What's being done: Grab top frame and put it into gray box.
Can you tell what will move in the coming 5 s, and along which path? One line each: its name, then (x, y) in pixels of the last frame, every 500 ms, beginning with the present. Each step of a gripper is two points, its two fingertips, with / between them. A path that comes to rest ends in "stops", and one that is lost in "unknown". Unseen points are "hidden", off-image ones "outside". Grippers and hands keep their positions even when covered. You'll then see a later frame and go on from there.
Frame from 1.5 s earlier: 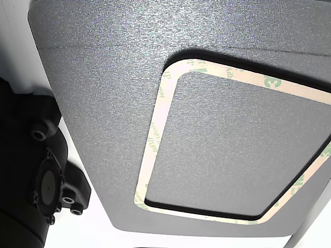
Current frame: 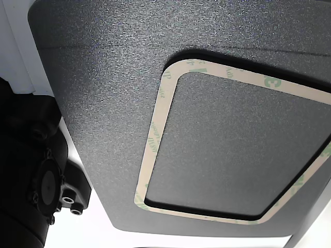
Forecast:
black frame with adhesive backing: (234, 144) (234, 144) (234, 144) (234, 144) (234, 144) (234, 144) (234, 144) (234, 144) (234, 144) (239, 158) (246, 177)
black robot gripper: outside outside outside outside outside (300, 169)/(309, 165) (309, 152)/(320, 145) (314, 144)/(324, 138) (318, 139)/(327, 134) (321, 162)/(328, 157) (324, 191)/(329, 187)

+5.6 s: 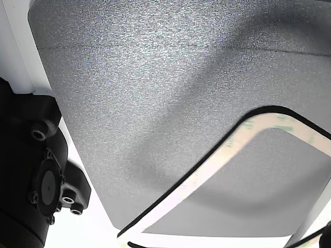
black frame with adhesive backing: (255, 199) (290, 239) hidden hidden hidden hidden hidden hidden hidden hidden hidden

